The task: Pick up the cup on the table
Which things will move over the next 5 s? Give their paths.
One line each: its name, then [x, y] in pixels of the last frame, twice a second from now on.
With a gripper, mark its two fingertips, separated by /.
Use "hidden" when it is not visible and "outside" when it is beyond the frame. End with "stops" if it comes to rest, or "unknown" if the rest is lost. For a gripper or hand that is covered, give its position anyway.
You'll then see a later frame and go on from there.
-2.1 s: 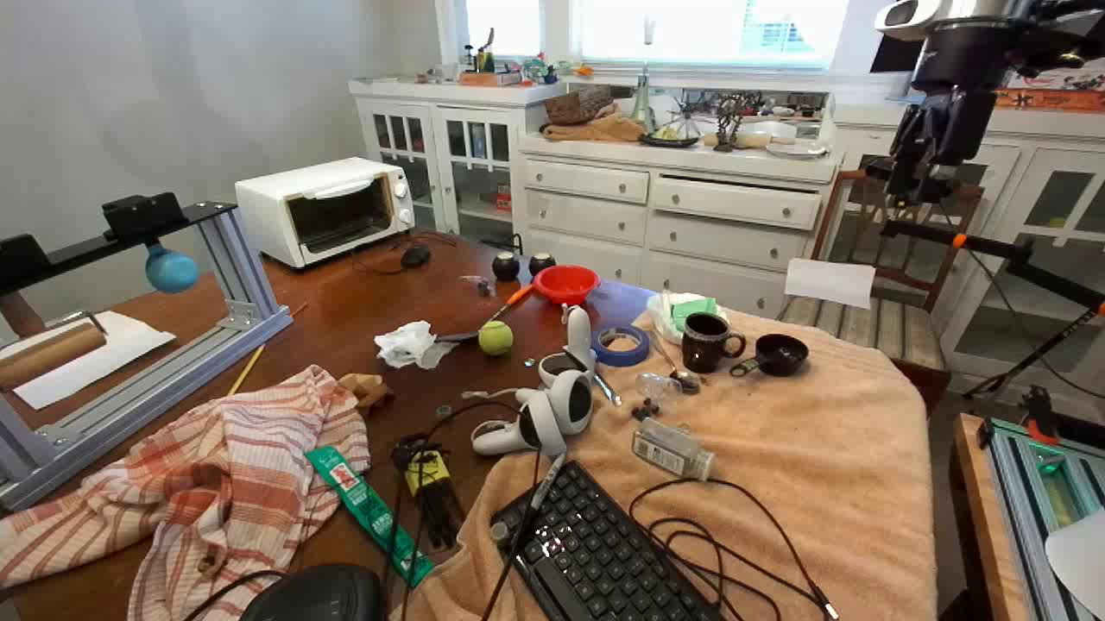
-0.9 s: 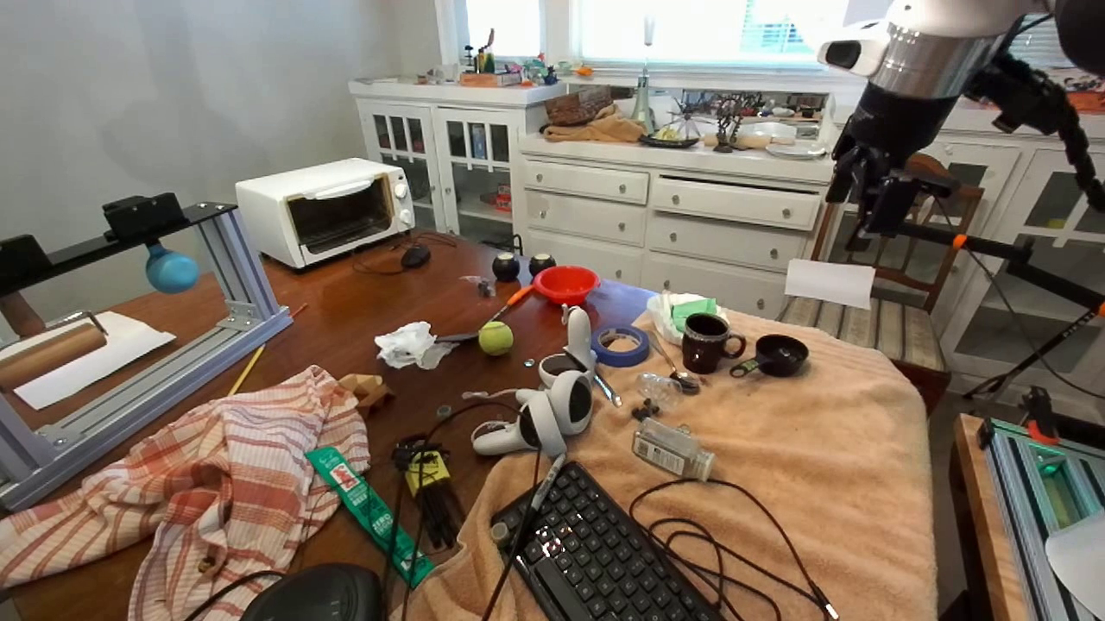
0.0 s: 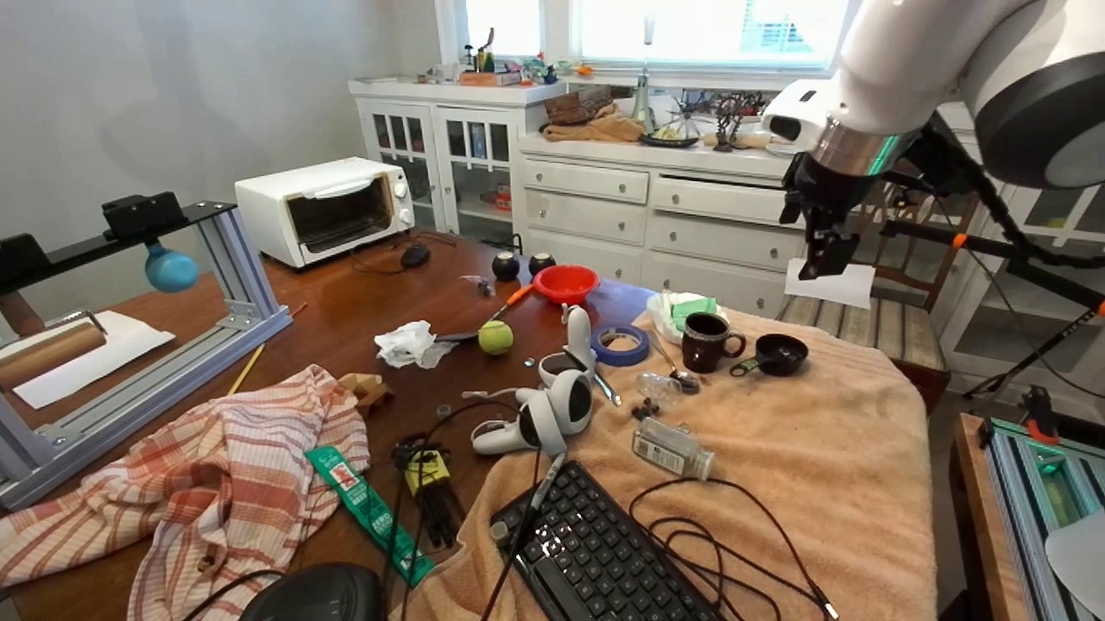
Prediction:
gripper: [787, 222]/[806, 274] [718, 290]/[746, 338] [671, 326]/[700, 373] [669, 333]/[699, 378] [659, 350]/[691, 396] [643, 350]/[676, 395] [642, 353]/[673, 397] [640, 365]/[654, 385] [644, 374]/[647, 378] [647, 352]/[650, 356] [656, 364]/[659, 368]

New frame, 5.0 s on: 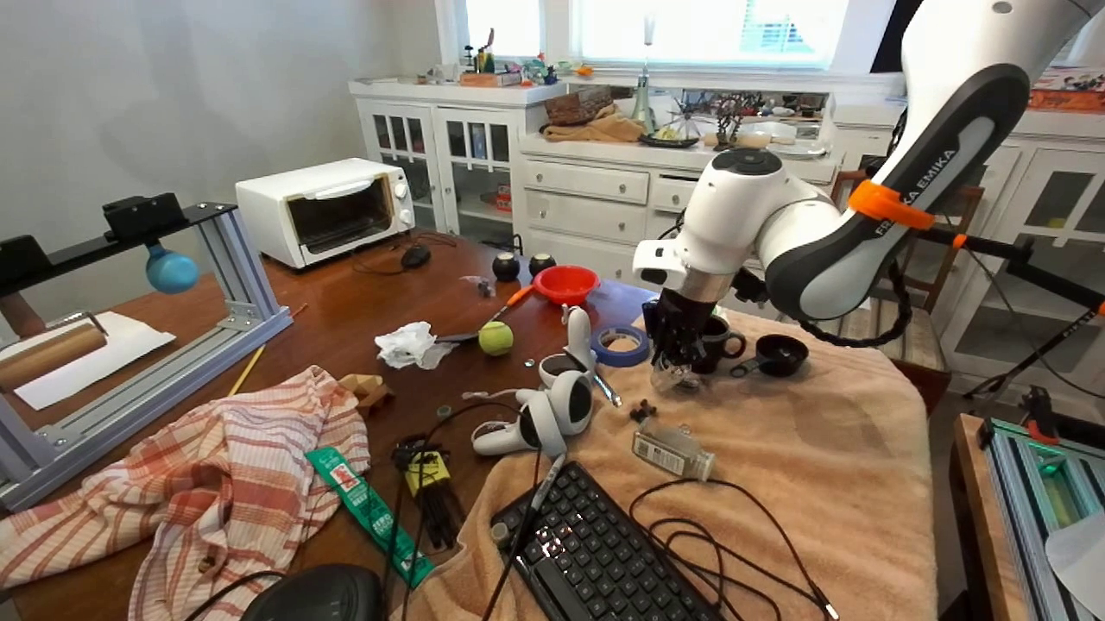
small clear cup: [670, 379] [680, 384] [688, 385] [689, 390] [679, 398] stops
gripper: [656, 364]/[659, 368] [671, 374]/[675, 377] [687, 371]/[692, 373] [674, 386]/[678, 388] [663, 394]/[674, 399] [647, 383]/[686, 400] [646, 349]/[695, 374] [634, 334]/[689, 351] [625, 339]/[681, 345] stops

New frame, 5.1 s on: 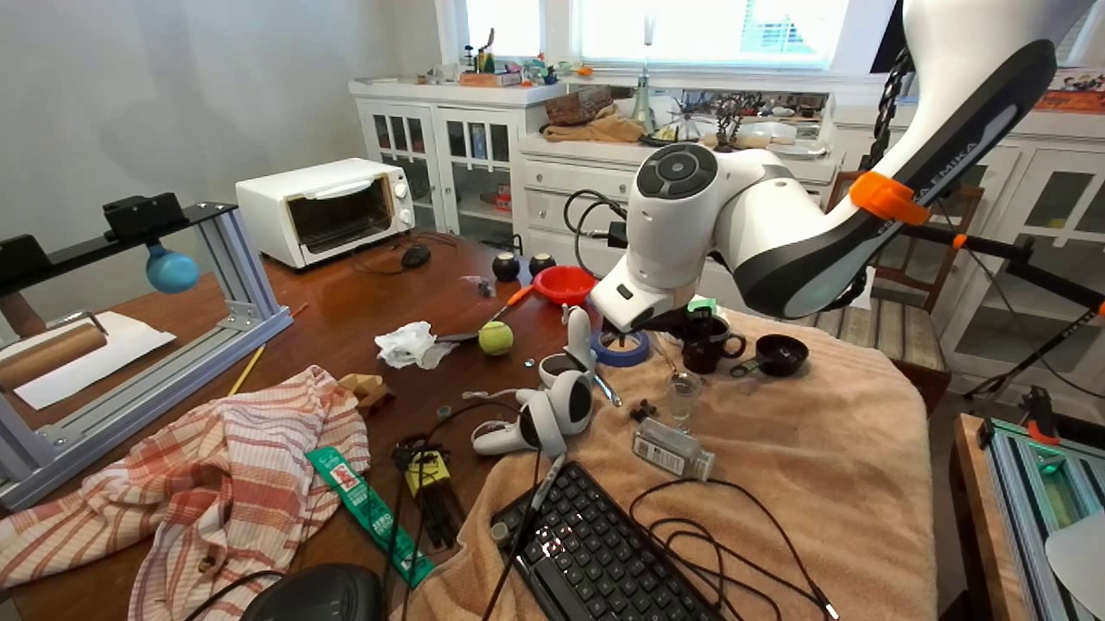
metal spoon: [601, 383] [601, 383] [601, 383] [601, 383] [601, 383] [601, 383] [601, 379] [602, 352] [607, 337] [619, 377] [615, 382]
gripper: [623, 342]/[679, 347] [617, 342]/[672, 340] [602, 362]/[653, 352] [588, 380]/[633, 368] [592, 389]/[636, 379] [587, 394]/[611, 389] [589, 392]/[600, 390] [579, 365]/[591, 364] [597, 325]/[609, 327] [652, 303]/[664, 306] [655, 313]/[657, 314]

